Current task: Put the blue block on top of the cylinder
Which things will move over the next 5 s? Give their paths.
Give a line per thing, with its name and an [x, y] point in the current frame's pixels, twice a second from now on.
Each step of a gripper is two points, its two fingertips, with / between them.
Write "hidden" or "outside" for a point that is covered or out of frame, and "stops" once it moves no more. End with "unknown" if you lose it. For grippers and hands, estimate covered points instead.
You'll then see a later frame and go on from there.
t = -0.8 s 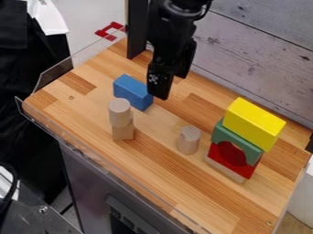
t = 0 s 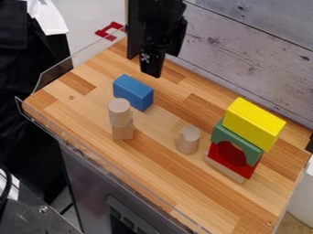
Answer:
blue rectangular block: [134, 92] [134, 92] [134, 92] [134, 92] [134, 92] [134, 92] [135, 91] [140, 73] [144, 59] [130, 72] [120, 80]
black robot gripper: [151, 74]/[171, 54] [152, 76]/[173, 56] [148, 78]/[169, 58] [133, 79]/[154, 61] [120, 85]/[139, 67] [121, 92]/[140, 75] [126, 94]/[140, 81] [132, 77]/[145, 65] [134, 63]/[149, 50] [120, 76]/[137, 61] [109, 85]/[126, 70]

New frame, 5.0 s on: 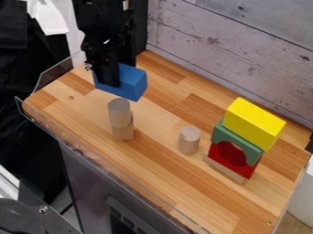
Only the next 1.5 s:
blue rectangular block: [120, 80] [119, 93] [121, 99] [121, 100]
black robot gripper: [109, 85]/[126, 70] [108, 98]/[126, 82] [107, 105]/[127, 87] [104, 106]/[128, 86]

